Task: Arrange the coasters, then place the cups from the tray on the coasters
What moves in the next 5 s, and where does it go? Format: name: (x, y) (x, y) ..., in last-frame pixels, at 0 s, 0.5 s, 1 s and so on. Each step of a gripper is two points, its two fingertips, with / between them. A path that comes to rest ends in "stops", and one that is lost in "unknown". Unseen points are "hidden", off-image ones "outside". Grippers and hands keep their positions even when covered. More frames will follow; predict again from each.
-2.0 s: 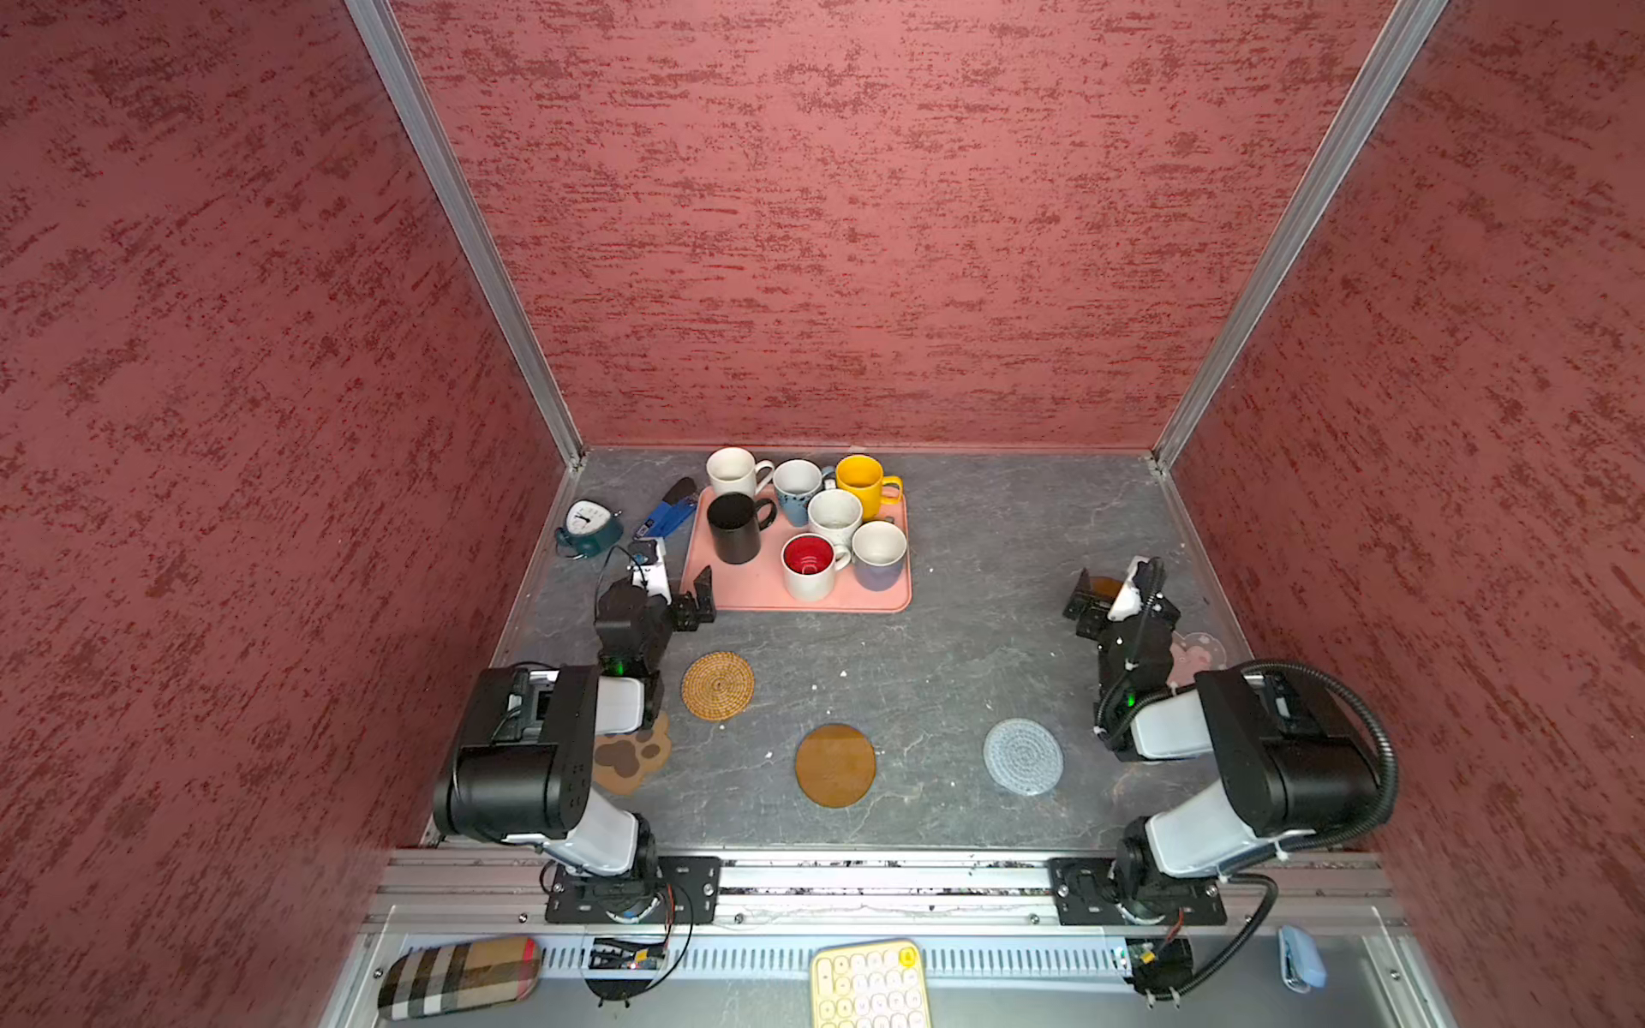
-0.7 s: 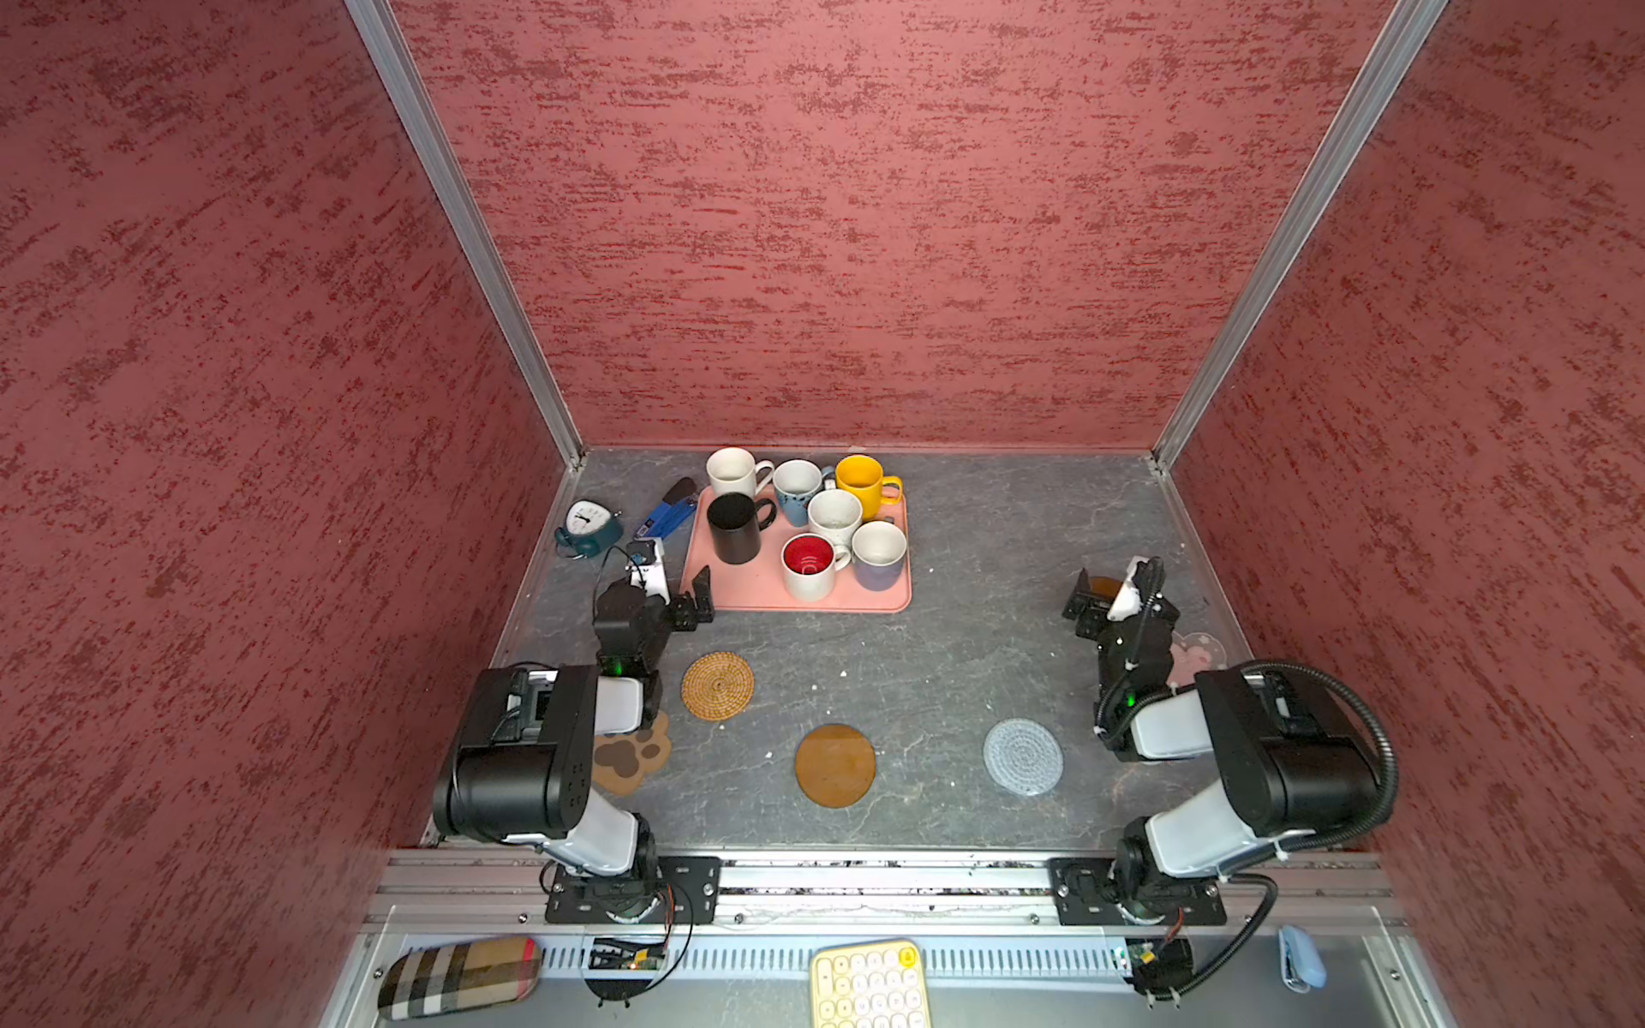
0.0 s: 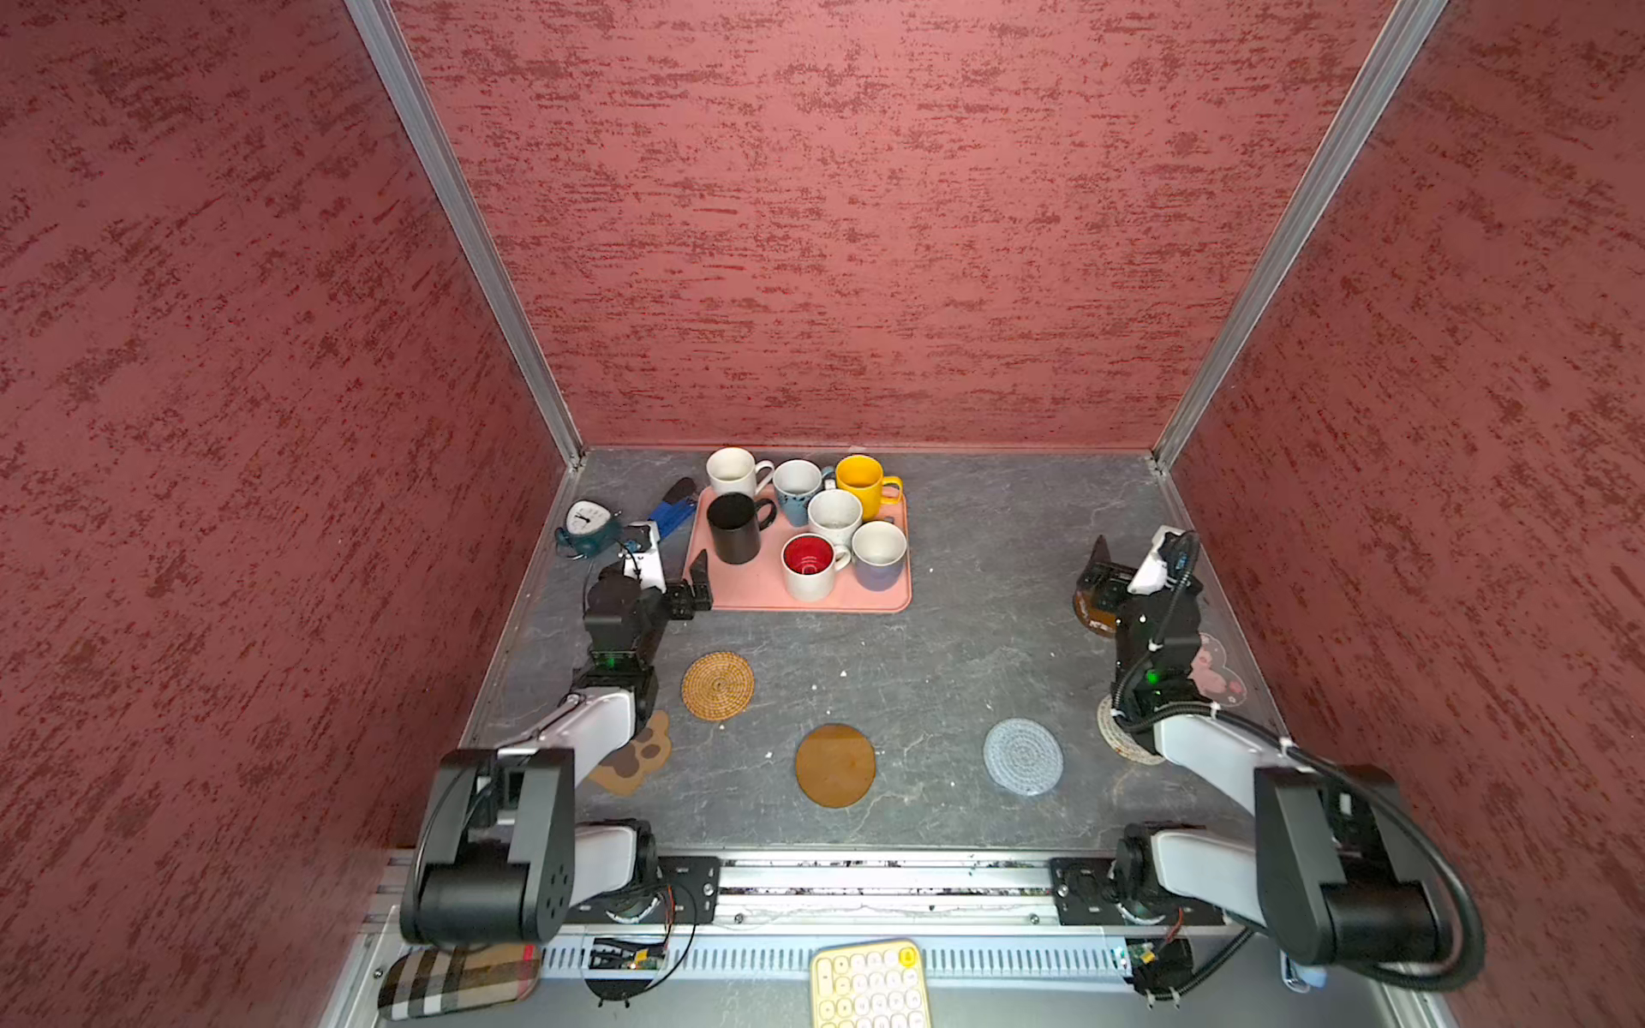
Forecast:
glossy dark brown coaster: (1108, 607) (1108, 607) (1108, 607) (1108, 607) (1108, 607) (1102, 602) (1082, 587) (1050, 577) (1015, 568) (984, 563) (956, 550)
robot's left gripper: (642, 553)/(704, 553) (652, 504)/(724, 505) (751, 486)/(821, 496) (827, 480)/(889, 493) (842, 476)/(901, 486) (830, 470)/(889, 477) (818, 480)/(876, 483) (806, 487)/(865, 489) (795, 504)/(855, 502) (793, 521)/(853, 520) (791, 520)/(852, 518)
robot's right gripper: (1102, 538)/(1168, 557) (1108, 525)/(1168, 549) (1090, 532)/(1147, 561) (1123, 557)/(1171, 593) (1116, 593)/(1147, 622) (1108, 596)/(1136, 623) (1094, 573)/(1122, 597) (1050, 562)/(1079, 582) (1015, 562)/(1047, 581) (987, 566)/(1015, 582) (955, 549)/(984, 567)

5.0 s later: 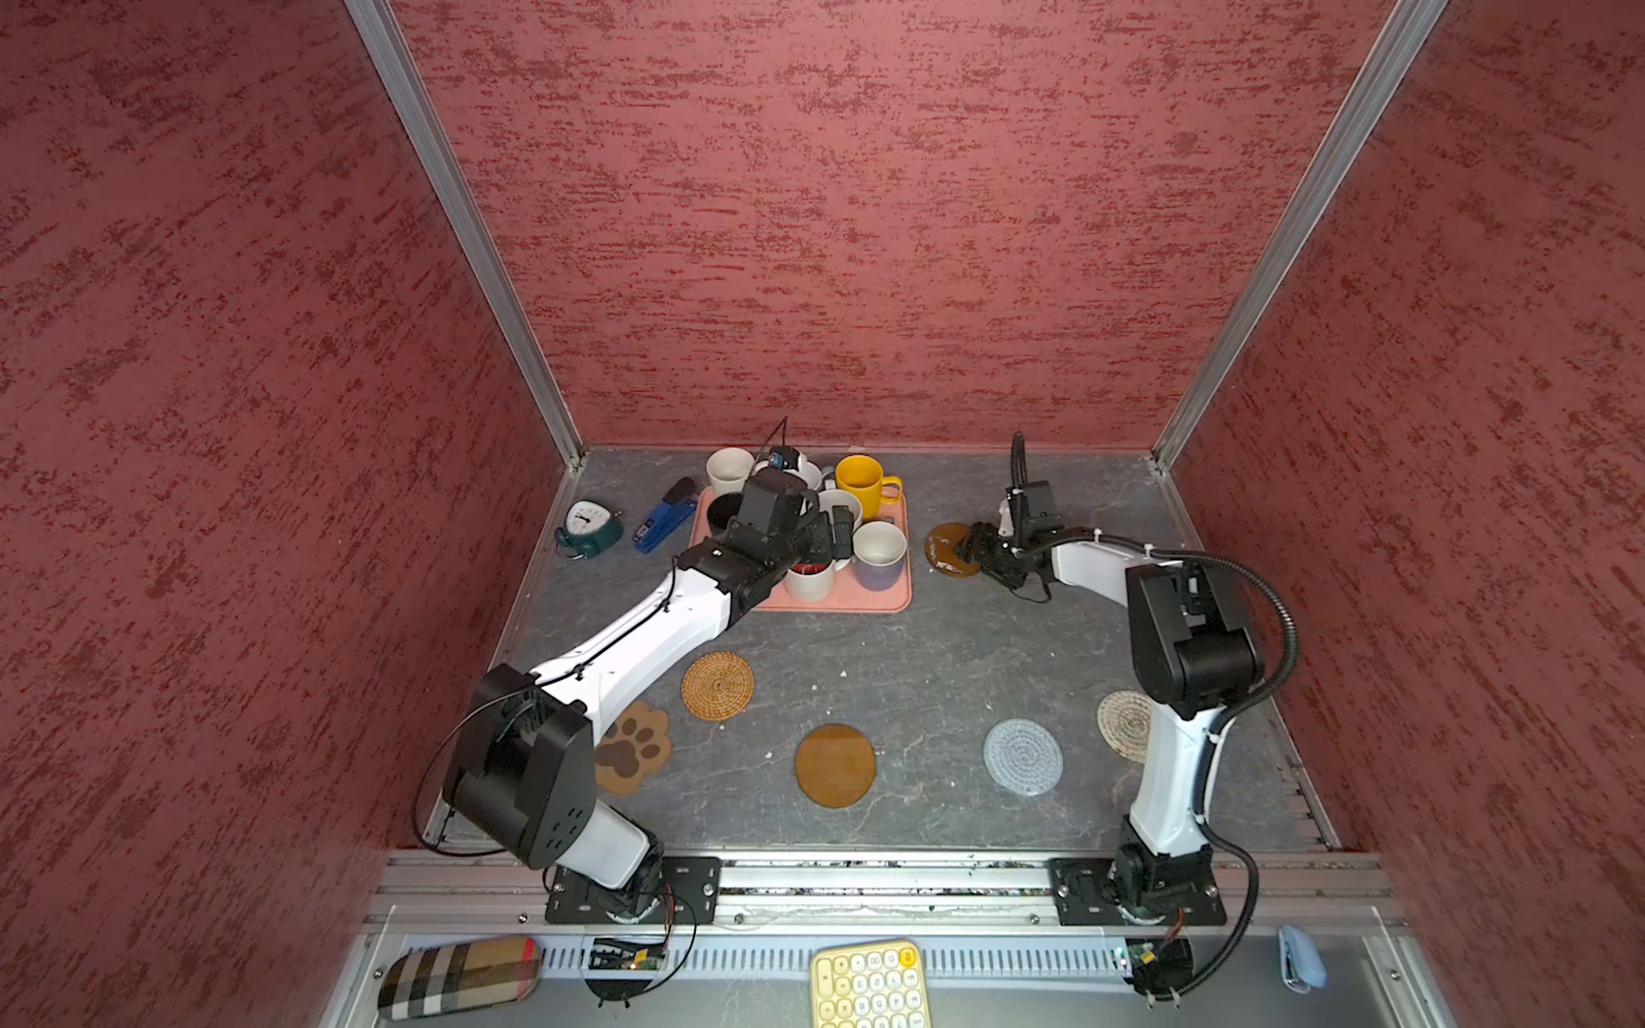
glossy dark brown coaster: (956, 550) (946, 547) (942, 542) (941, 529) (942, 513) stops
blue-grey round coaster: (1023, 756) (1023, 756) (1023, 756) (1023, 756) (1023, 756) (1023, 756) (1023, 756) (1023, 756) (1023, 756) (1016, 747) (1002, 730)
robot's left gripper: (791, 520)/(852, 518) (788, 520)/(849, 518) (780, 525)/(841, 522) (774, 525)/(836, 521) (771, 523)/(833, 518) (820, 468)/(881, 469) (893, 497)/(955, 512) (870, 588)/(936, 607) (797, 611)/(869, 611) (736, 634)/(806, 627) (730, 644)/(797, 636)
robot's right gripper: (955, 549)/(984, 567) (934, 555)/(968, 573) (917, 560)/(950, 578) (911, 539)/(943, 558) (921, 516)/(952, 536) (936, 510)/(968, 530) (993, 534)/(1027, 551) (1004, 637)/(1036, 657) (1004, 683)/(1035, 707) (977, 735)/(1014, 761) (959, 699)/(994, 728)

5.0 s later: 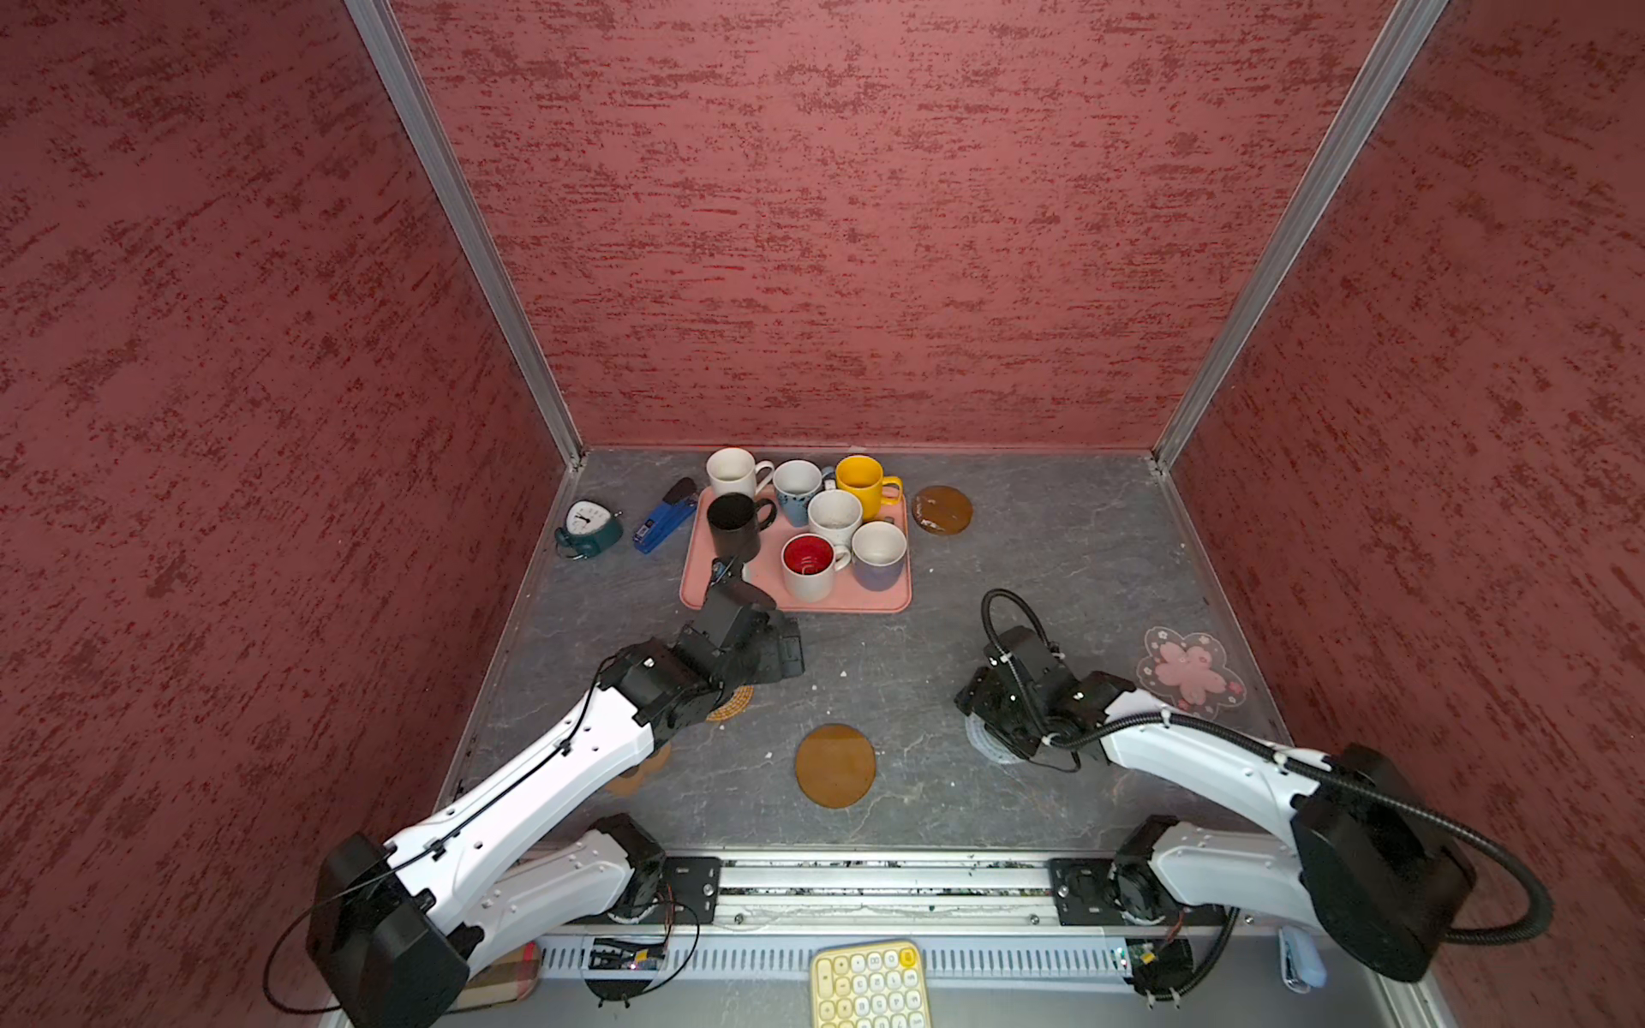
blue-grey round coaster: (1002, 730) (969, 655) (956, 594) (952, 581) stops
robot's left gripper: (730, 644)/(797, 636) (713, 649)/(780, 638) (702, 658)/(768, 645) (700, 664)/(767, 651) (702, 636)/(770, 626) (719, 614)/(787, 605) (770, 589)/(836, 586) (792, 586)/(857, 586) stops
robot's right gripper: (959, 699)/(994, 728) (933, 628)/(964, 656) (925, 568)/(953, 593) (915, 547)/(942, 572) (915, 541)/(944, 567) (968, 499)/(999, 527) (1081, 557)/(1116, 601) (1153, 621)/(1182, 679) (1196, 658)/(1219, 723) stops

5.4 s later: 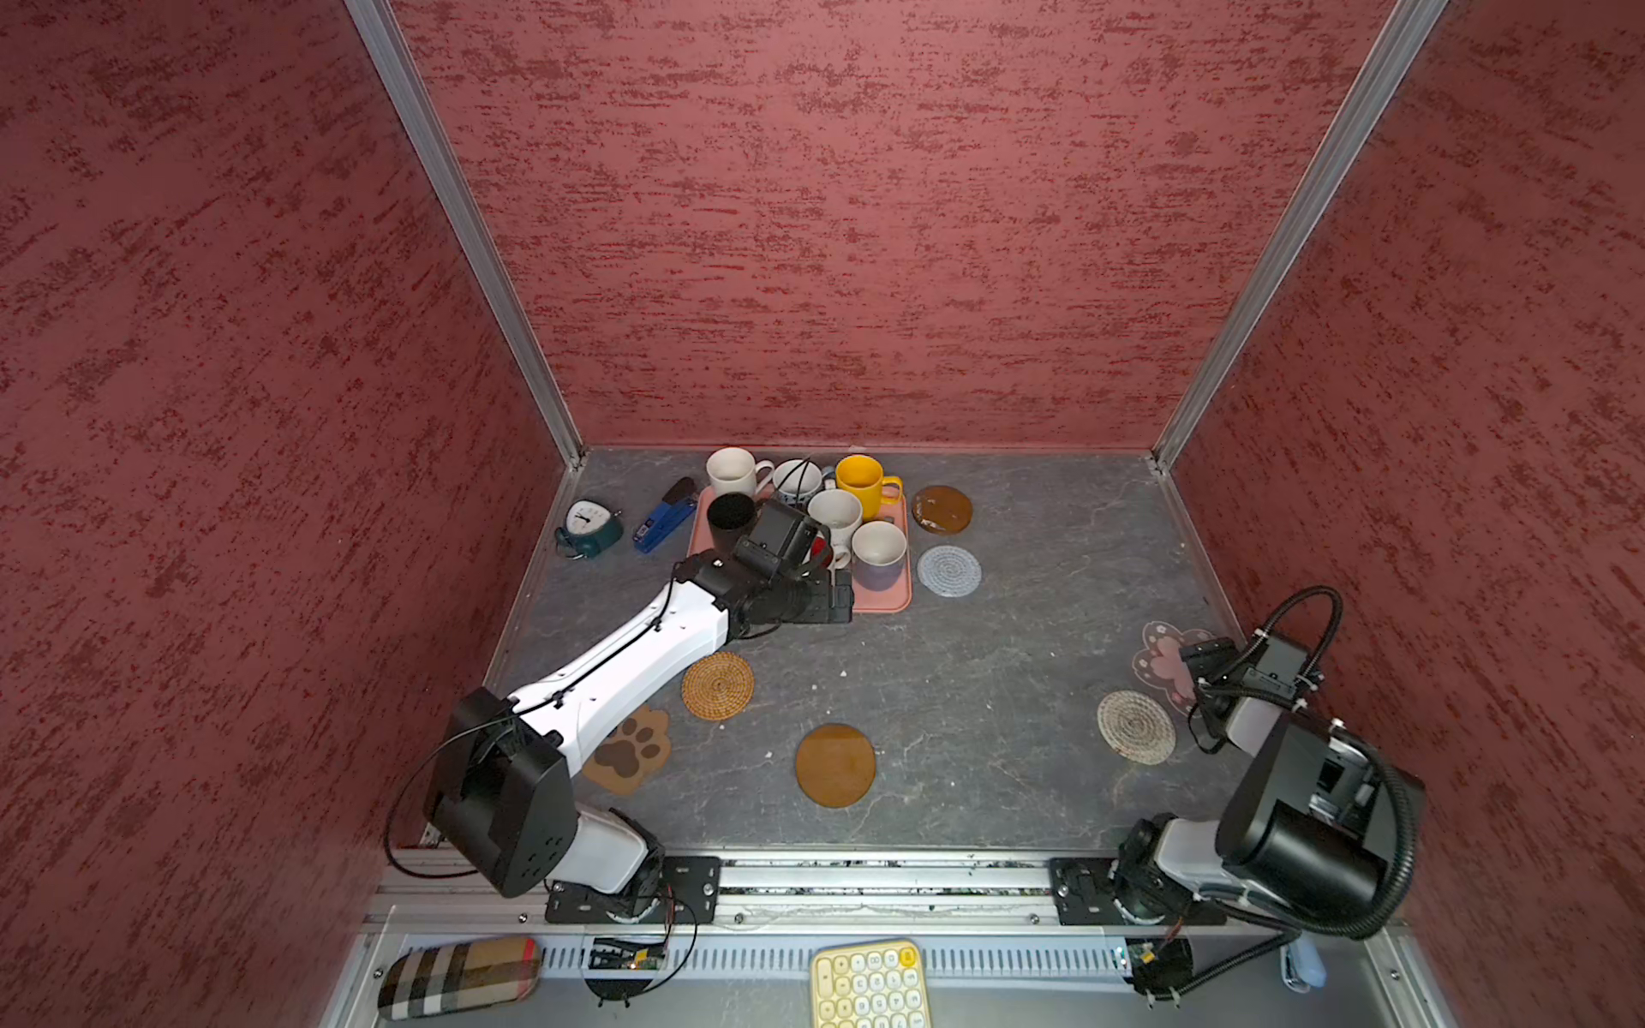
pink flower-shaped coaster: (1180, 663) (1155, 629) (1118, 593) (1079, 562) (1052, 543) (1026, 525) stops
robot's left gripper: (789, 600)/(851, 599) (777, 602)/(840, 599) (772, 615)/(833, 610) (766, 620)/(827, 614) (759, 629)/(819, 621) (750, 636)/(812, 627) (744, 640)/(805, 629) (738, 650)/(799, 638) (760, 634)/(819, 623) (813, 622)/(872, 618) (816, 626)/(874, 621)
robot's right gripper: (1195, 649)/(1213, 700) (1169, 615)/(1188, 660) (1127, 580)/(1149, 620) (1089, 549)/(1112, 585) (1050, 522)/(1073, 556) (1033, 506)/(1054, 539) (1029, 501)/(1051, 534) (1041, 491)/(1067, 524) (1077, 537)/(1112, 572) (1083, 629)/(1123, 673) (1083, 679)/(1122, 726)

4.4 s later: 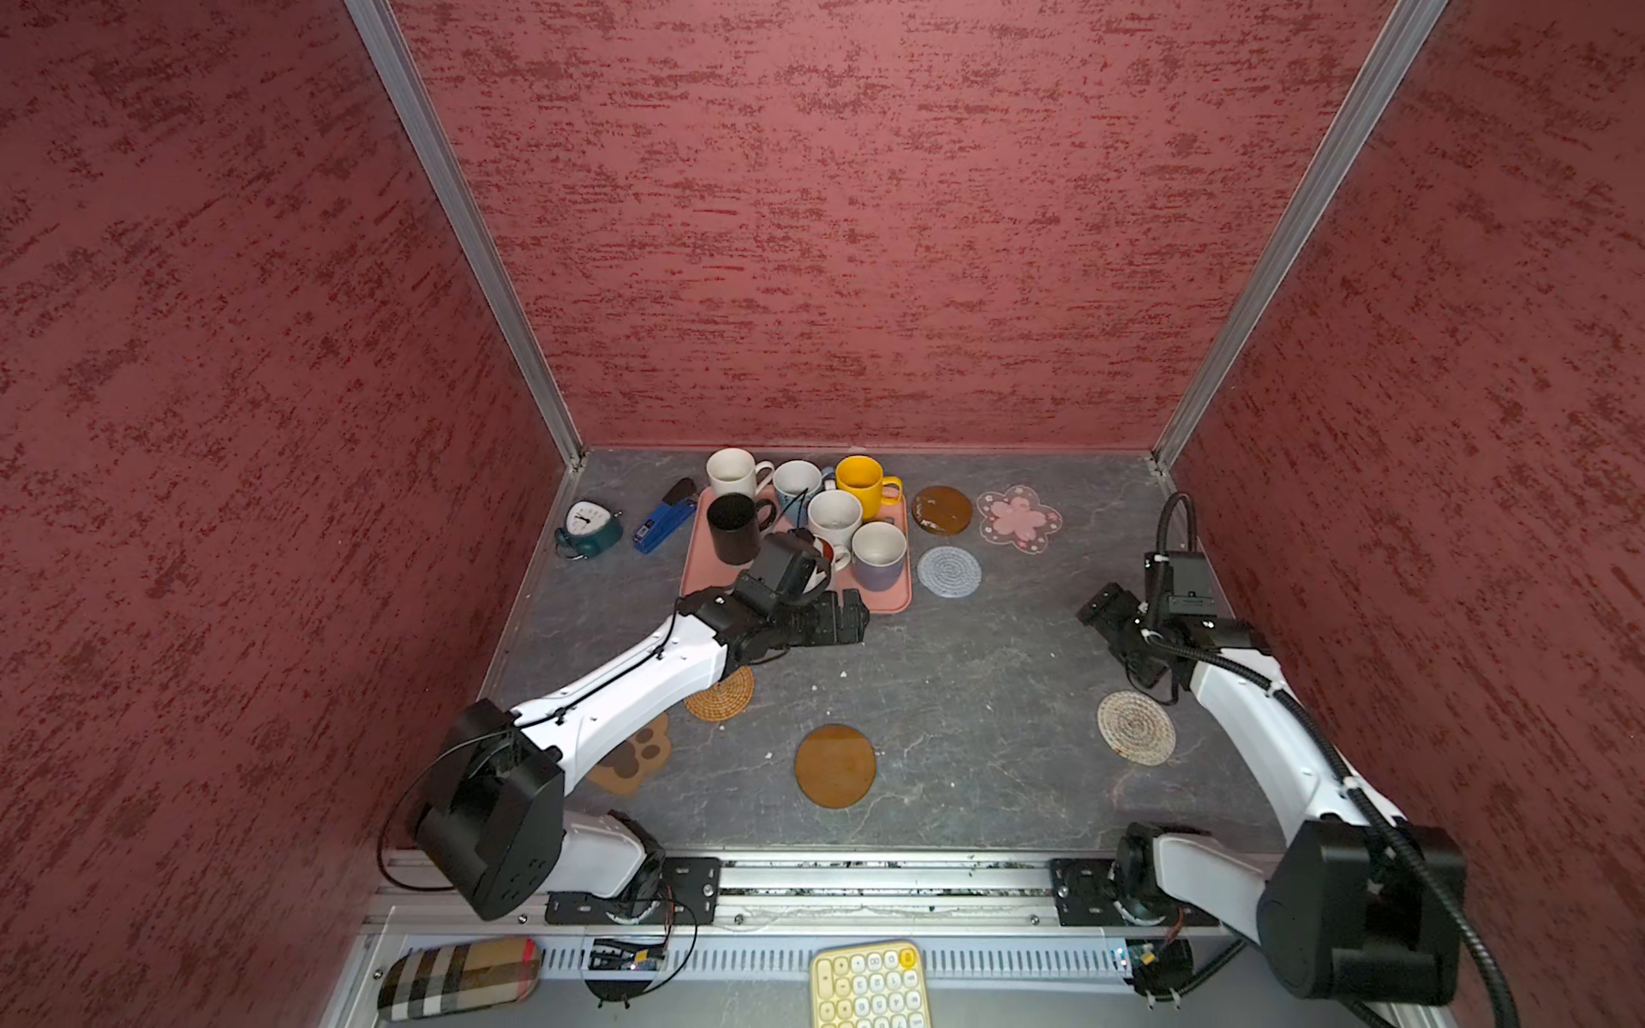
cream woven coaster: (1136, 727) (1132, 716) (1128, 704) (1091, 659) (1053, 613) (1029, 584) stops
robot's left gripper: (808, 620)/(867, 616) (817, 621)/(875, 615) (812, 633)/(870, 627) (796, 637)/(855, 631) (774, 637)/(833, 626) (753, 640)/(811, 626) (743, 638)/(802, 622) (737, 649)/(795, 634) (731, 669)/(788, 654) (749, 704)/(796, 696) (758, 758)/(795, 753)
robot's right gripper: (1082, 610)/(1123, 653) (1085, 672)/(1124, 719) (1075, 661)/(1113, 706) (1046, 617)/(1081, 655) (1007, 581)/(1040, 614) (982, 550)/(1014, 581) (976, 537)/(1006, 568) (978, 545)/(1009, 576) (982, 546)/(1016, 577) (993, 518)/(1030, 548) (994, 565)/(1029, 592)

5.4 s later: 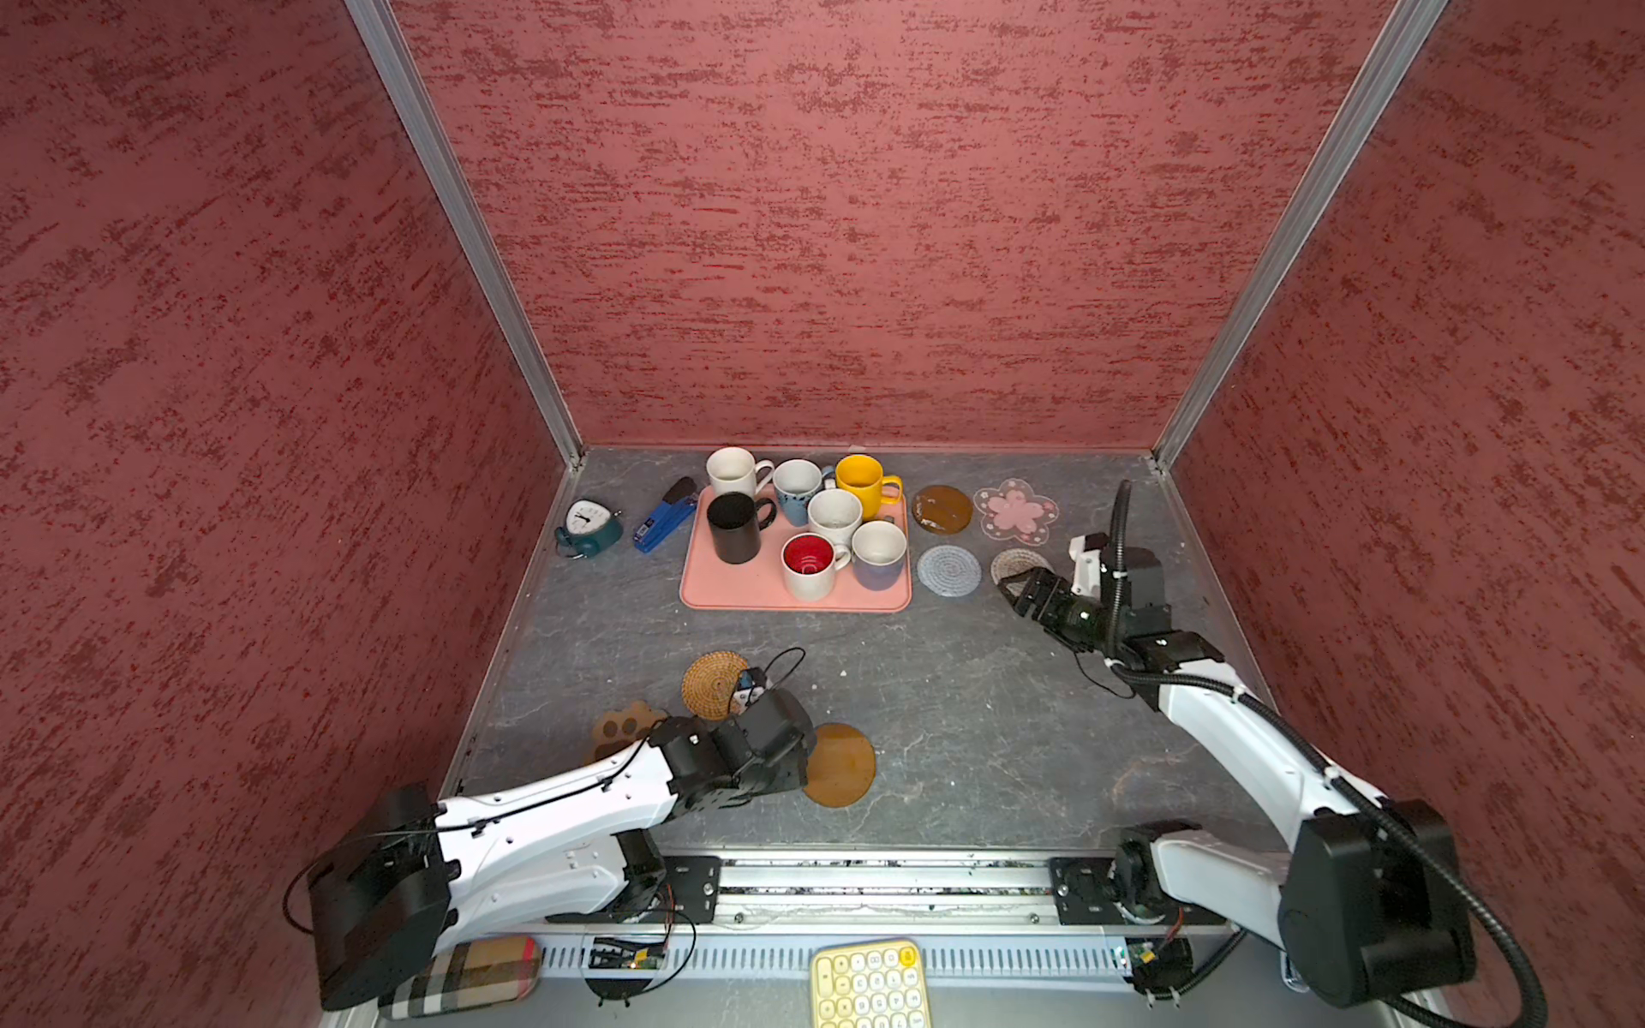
brown wooden coaster: (835, 763) (835, 763) (872, 755) (943, 726) (1000, 689) (1013, 677) (1015, 673) (1015, 673) (1015, 673) hidden (1015, 673)
robot's left gripper: (769, 767)/(805, 761) (788, 784)/(820, 778) (832, 780)/(859, 775) (911, 754)/(936, 749) (984, 719)/(1008, 716) (984, 699)/(1016, 696) (921, 694)/(985, 701) (823, 719)/(889, 725) (777, 739)/(845, 741) (750, 735)/(819, 734) (732, 737)/(803, 730)
robot's right gripper: (998, 585)/(1033, 609) (999, 594)/(1034, 617) (1004, 598)/(1040, 620) (1009, 615)/(1045, 637) (1021, 647)/(1057, 675) (1026, 663)/(1059, 699) (1021, 682)/(1045, 719) (976, 704)/(1008, 730) (957, 651)/(1006, 661) (964, 685)/(1017, 699) (936, 677)/(990, 712)

